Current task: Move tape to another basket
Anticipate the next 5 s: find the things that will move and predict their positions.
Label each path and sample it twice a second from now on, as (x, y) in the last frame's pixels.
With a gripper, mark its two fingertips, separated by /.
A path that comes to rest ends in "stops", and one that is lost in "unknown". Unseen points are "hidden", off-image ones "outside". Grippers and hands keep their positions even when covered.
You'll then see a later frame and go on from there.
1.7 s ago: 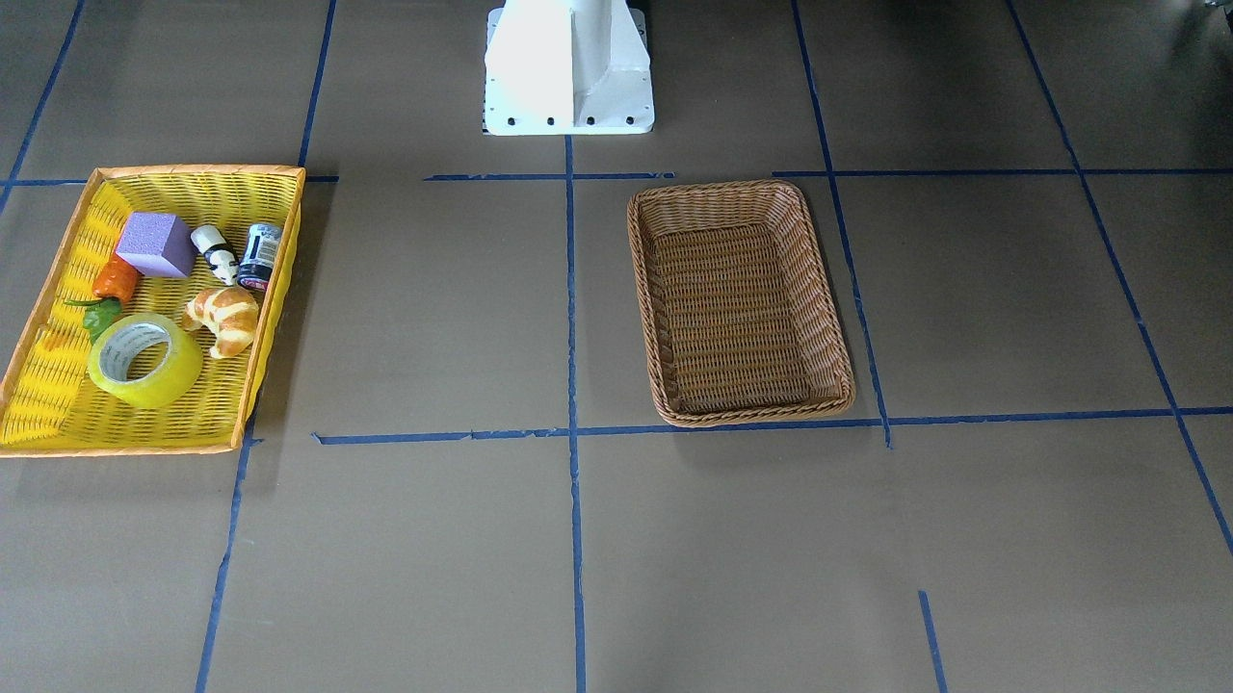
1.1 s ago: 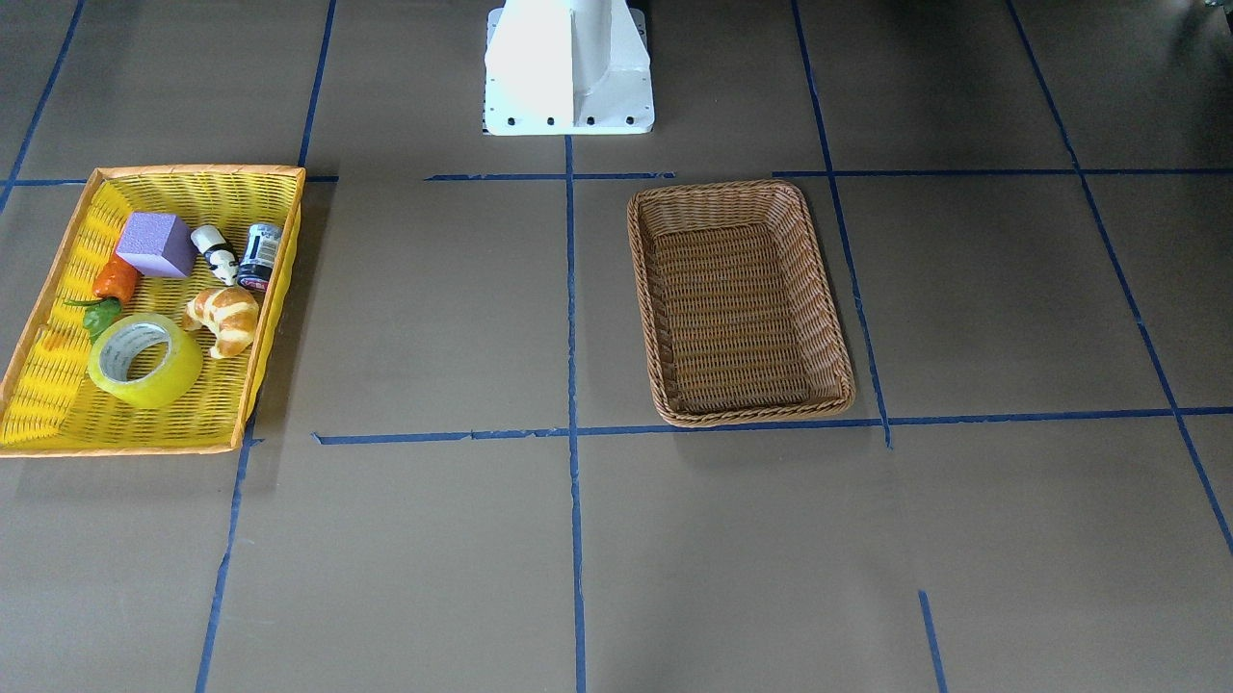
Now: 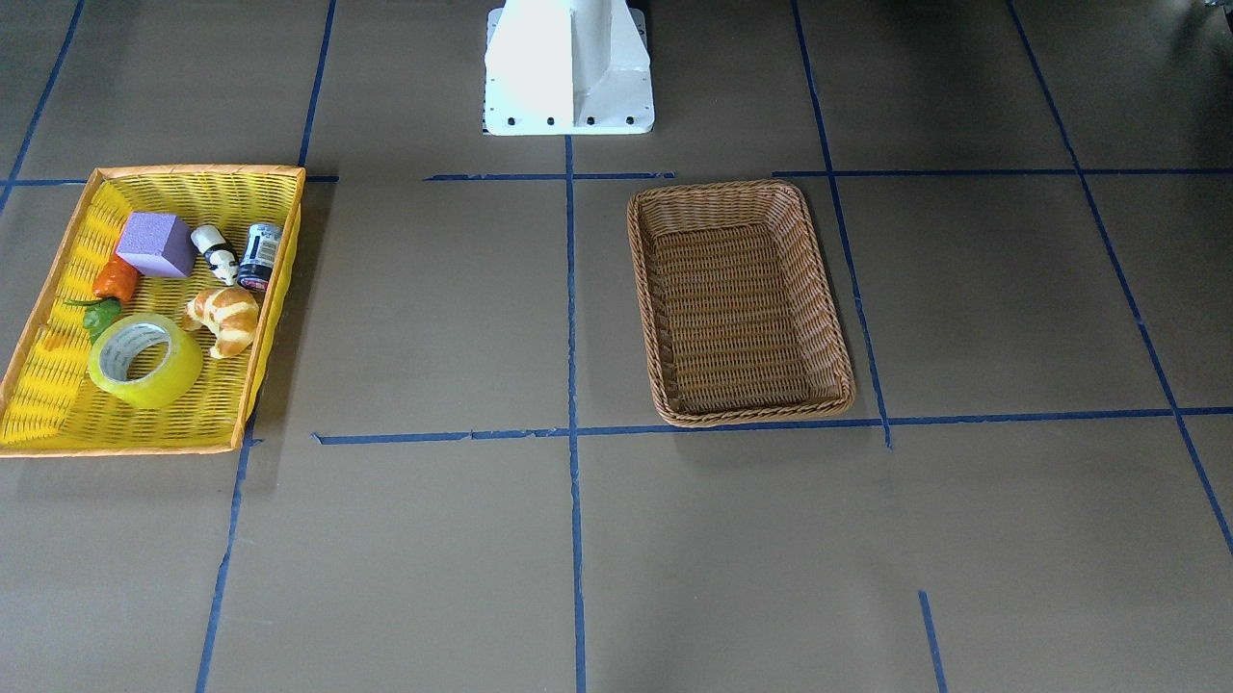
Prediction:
yellow tape roll: (146, 360) (146, 360) (146, 360) (146, 360) (146, 360) (146, 360) (146, 360) (145, 358) (143, 355) (142, 337) (141, 314)
robot's right gripper: outside outside outside (21, 351)/outside (106, 353)/(29, 359) (120, 350)/(45, 354) (134, 350)/(60, 353) (142, 351)/(72, 353) (128, 355)/(99, 357) (103, 355)/(87, 356) (90, 325)/(75, 327)

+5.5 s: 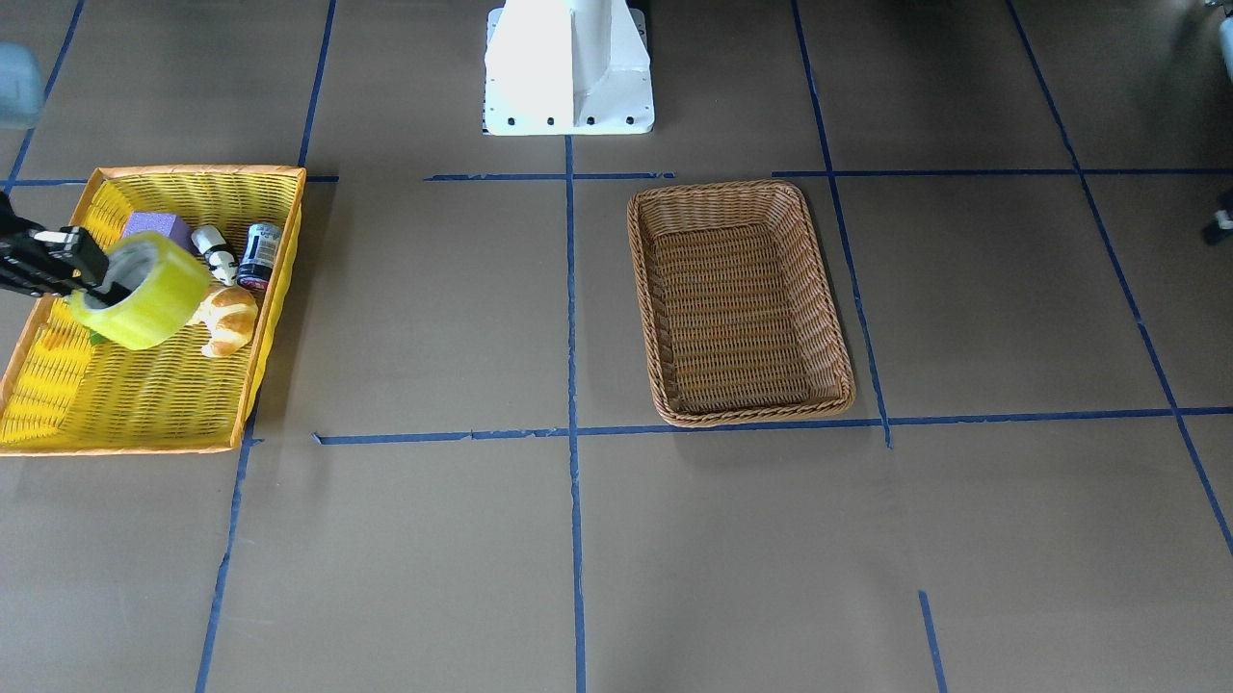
yellow tape roll: (141, 291) (275, 233) (409, 175) (508, 97) (559, 51) (586, 33) (612, 15) (627, 5) (628, 4) (629, 3) (641, 8)
robot's left gripper: (1217, 248)/(1147, 237) (994, 243)/(942, 231) (859, 199)/(824, 181) (770, 131)/(757, 96) (689, 52)/(702, 5) (642, 13)/outside (621, 0)/outside outside outside outside outside
robot's right gripper: (174, 292)/(160, 295) (323, 250)/(312, 253) (417, 197)/(409, 203) (505, 116)/(498, 125) (564, 56)/(557, 66) (584, 31)/(577, 41) (604, 17)/(598, 28) (621, 13)/(614, 23) (623, 11)/(615, 24) outside/(597, 36) outside/(592, 39)

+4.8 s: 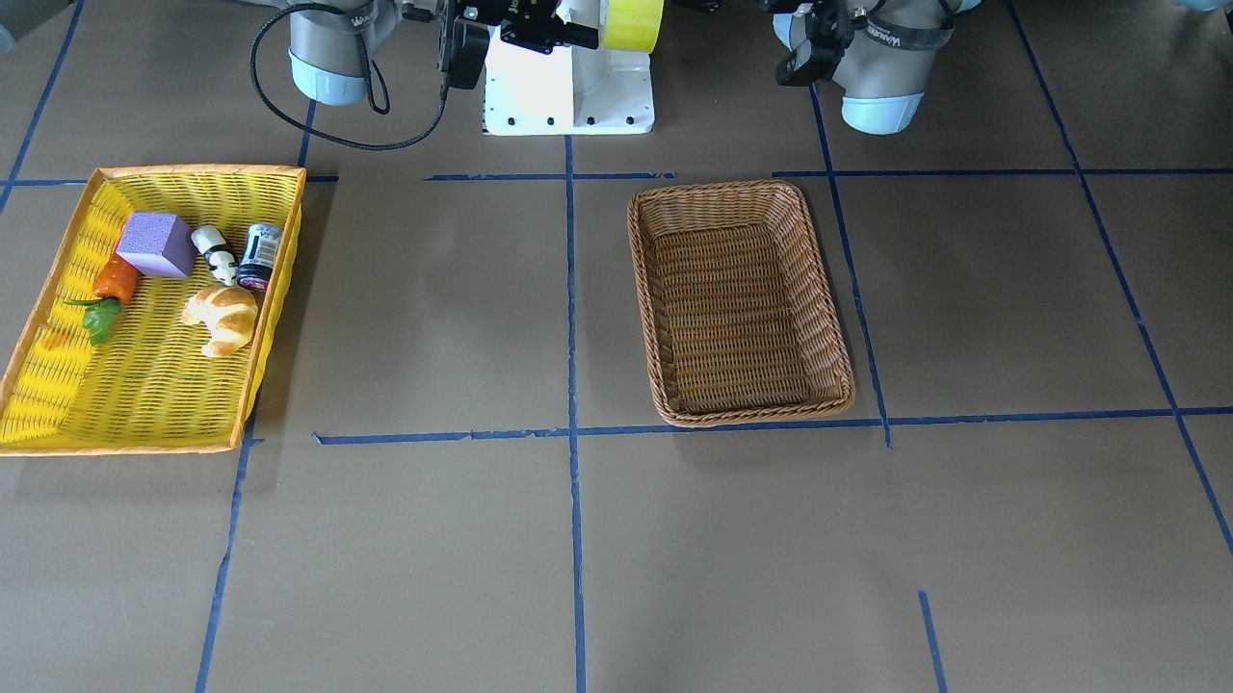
yellow tape roll: (630, 2) (660, 20) (690, 38) (715, 86) (732, 170) (741, 228) (738, 255) (736, 282) (733, 287) stops
robot's left gripper: outside outside (680, 26)/(680, 26) (703, 108)/(703, 108) (701, 178)/(701, 178) (701, 232)/(700, 232) (692, 263)/(692, 263) (696, 283)/(694, 283) (751, 294)/(698, 296) (894, 315)/(817, 307) (1053, 314)/(975, 300)
robot's right gripper: outside/(593, 38) outside/(589, 39) (553, 52)/(519, 98) (442, 171)/(391, 208) (315, 294)/(242, 319) (177, 332)/(87, 358) (36, 319)/outside outside outside outside outside

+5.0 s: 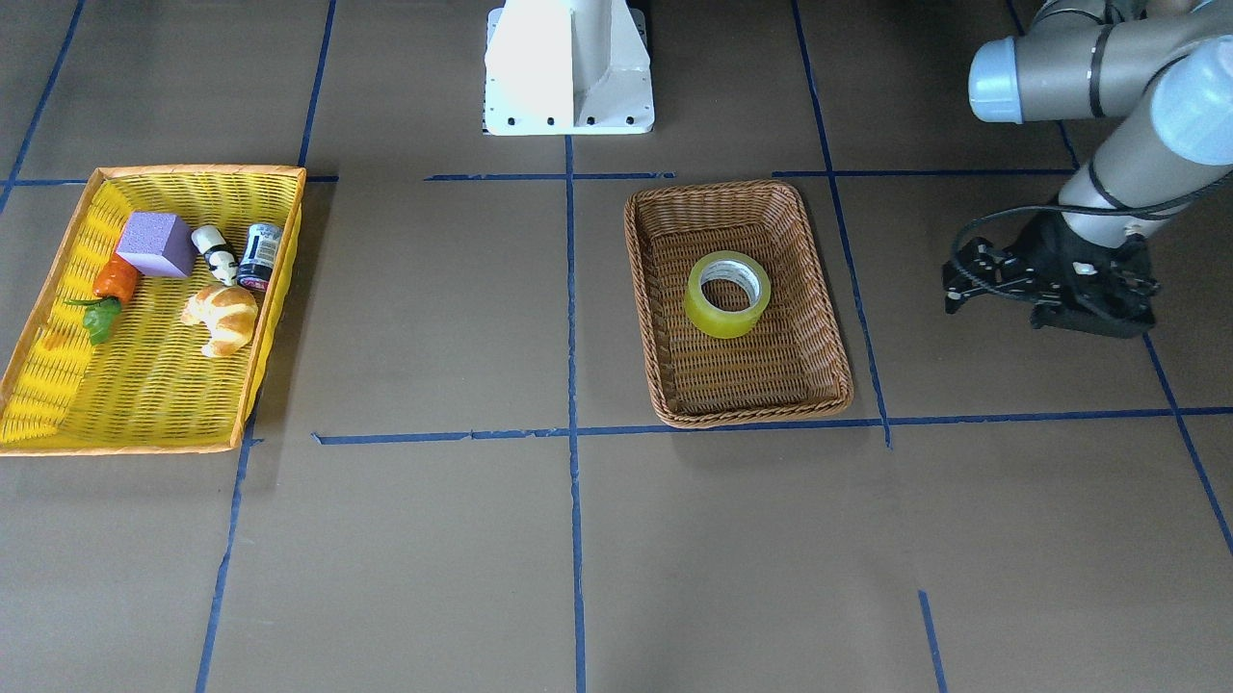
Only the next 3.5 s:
robot's left gripper: (1044, 316)/(966, 302) (1177, 298)/(1101, 284) outside/(1217, 281) outside outside stops

